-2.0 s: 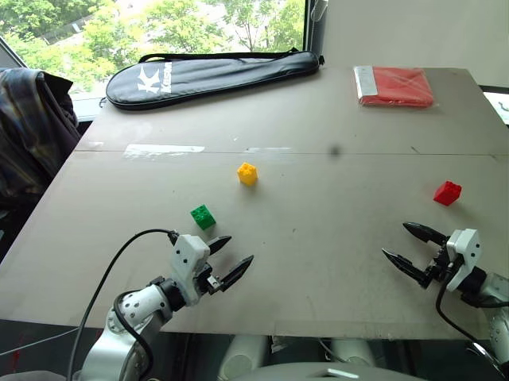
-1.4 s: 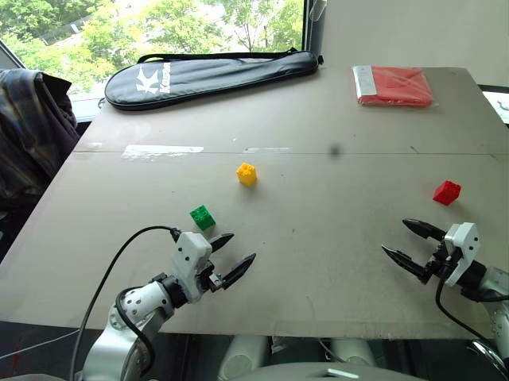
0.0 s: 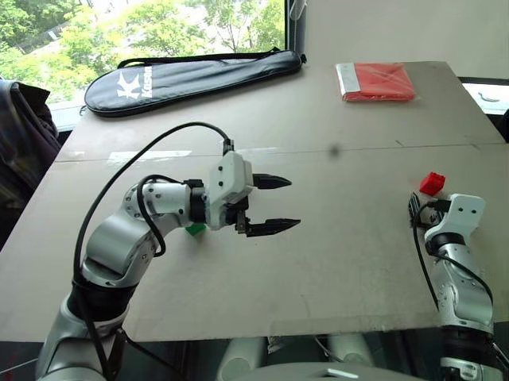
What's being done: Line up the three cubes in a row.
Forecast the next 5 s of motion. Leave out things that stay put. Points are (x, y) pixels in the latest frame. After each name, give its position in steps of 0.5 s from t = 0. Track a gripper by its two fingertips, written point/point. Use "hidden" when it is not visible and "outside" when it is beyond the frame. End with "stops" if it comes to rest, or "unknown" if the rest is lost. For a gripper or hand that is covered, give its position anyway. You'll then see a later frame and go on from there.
red cube: (432, 183) (419, 182) (378, 191) (340, 224) (337, 223) (340, 223) (339, 222) (338, 222) (344, 222) stops
left gripper: (292, 183)/(301, 221) (291, 186)/(300, 223) (277, 197)/(286, 233) (264, 214)/(275, 248) (265, 219)/(278, 255) (266, 218)/(279, 255) (270, 219)/(283, 256) (251, 220)/(269, 251) (192, 212)/(225, 225) (175, 214)/(206, 223) (185, 215)/(214, 224)
right gripper: (447, 198)/(414, 192) (429, 184)/(407, 183) (385, 188)/(368, 197) (341, 213)/(337, 234) (337, 212)/(334, 233) (338, 206)/(344, 240) (341, 201)/(344, 233) (347, 200)/(350, 234) (384, 200)/(385, 238) (393, 194)/(398, 239) (387, 192)/(391, 237)

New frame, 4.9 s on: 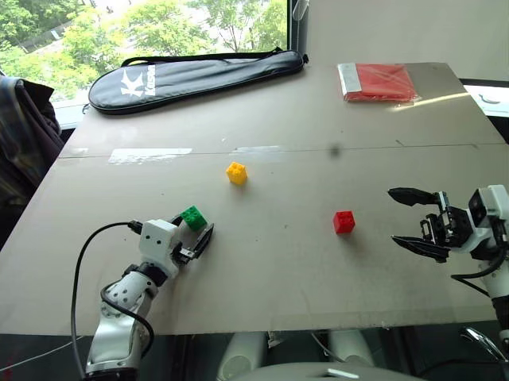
green cube: (193, 218) (198, 221) (241, 221) (284, 221) (302, 223) stops
yellow cube: (236, 173) (235, 175) (235, 175) (235, 175) (235, 175) (235, 175) (235, 175) (235, 174) (236, 174) (237, 173) (250, 194)
left gripper: (183, 214)/(214, 224) (193, 218)/(213, 226) (239, 217)/(253, 228) (285, 215)/(293, 230) (300, 212)/(306, 232) (289, 205)/(295, 232) (277, 198)/(284, 231) (253, 188)/(267, 215) (242, 178)/(262, 196) (231, 168)/(257, 176) (248, 189)/(265, 200)
right gripper: (387, 191)/(391, 237) (387, 194)/(391, 238) (393, 199)/(394, 241) (399, 204)/(398, 244) (399, 205)/(397, 246) (396, 204)/(395, 246) (393, 203)/(393, 245) (392, 196)/(390, 236) (390, 188)/(384, 225) (388, 179)/(379, 214) (386, 183)/(377, 219)

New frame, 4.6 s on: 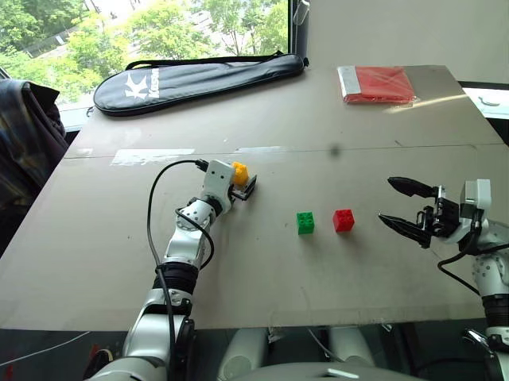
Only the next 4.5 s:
yellow cube: (238, 173) (253, 200) (269, 226) (266, 226) (265, 227) stops
left gripper: (233, 169)/(257, 175) (251, 194)/(268, 206) (270, 219)/(278, 236) (267, 219)/(275, 236) (267, 219)/(273, 237) (267, 218)/(273, 238) (269, 215)/(274, 241) (270, 212)/(275, 243) (250, 207)/(257, 241) (236, 214)/(247, 248)
right gripper: (387, 179)/(378, 215) (386, 183)/(377, 219) (385, 187)/(377, 224) (385, 189)/(377, 227) (384, 190)/(377, 227) (384, 191)/(378, 229) (385, 193)/(380, 231) (386, 195)/(381, 233) (387, 202)/(384, 240) (391, 205)/(387, 244)

